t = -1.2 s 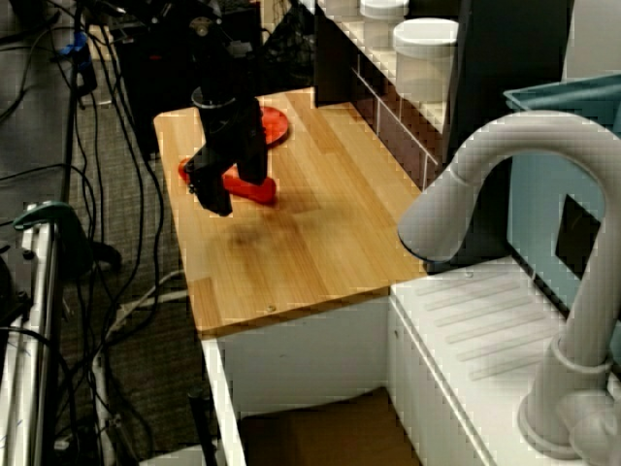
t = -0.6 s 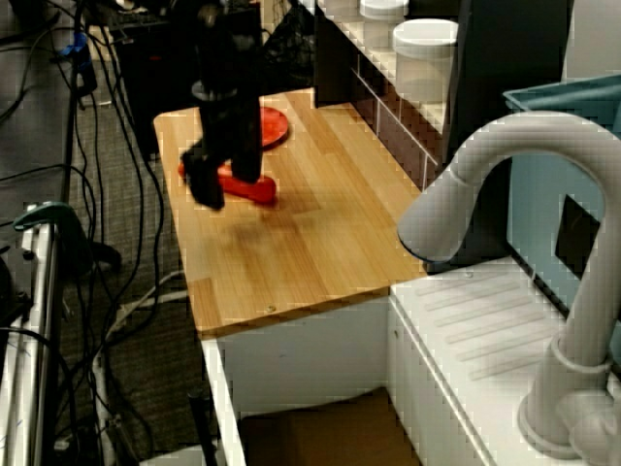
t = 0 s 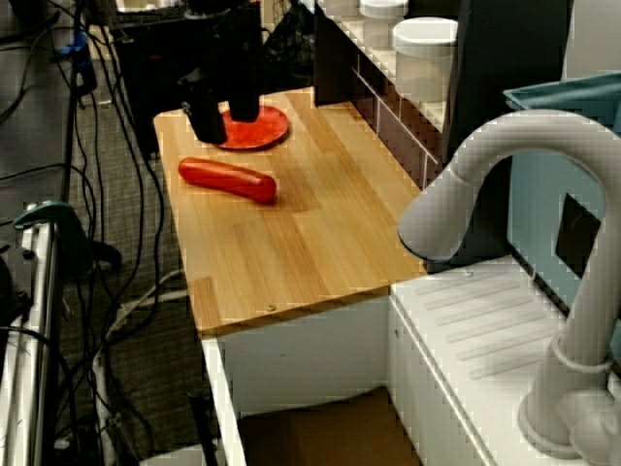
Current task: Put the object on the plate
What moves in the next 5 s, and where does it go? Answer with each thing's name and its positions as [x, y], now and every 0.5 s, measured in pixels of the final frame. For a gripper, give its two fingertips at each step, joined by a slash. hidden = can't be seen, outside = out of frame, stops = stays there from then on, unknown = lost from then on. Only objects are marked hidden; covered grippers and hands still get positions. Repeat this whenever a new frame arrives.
red toy sausage: [228, 181] [228, 181] [228, 181] [227, 181] [228, 172] [225, 122] [222, 72] [226, 69] [236, 99] [245, 123] [246, 123]
black robot gripper: [215, 144]/[246, 120] [226, 179]/[252, 154] [224, 188]/[249, 164] [227, 194]/[248, 173] [230, 183]/[248, 166] [228, 132]/[242, 114] [226, 80]/[235, 62] [231, 79]/[238, 60] [240, 112]/[246, 91] [247, 138]/[253, 115] [244, 140]/[255, 115]

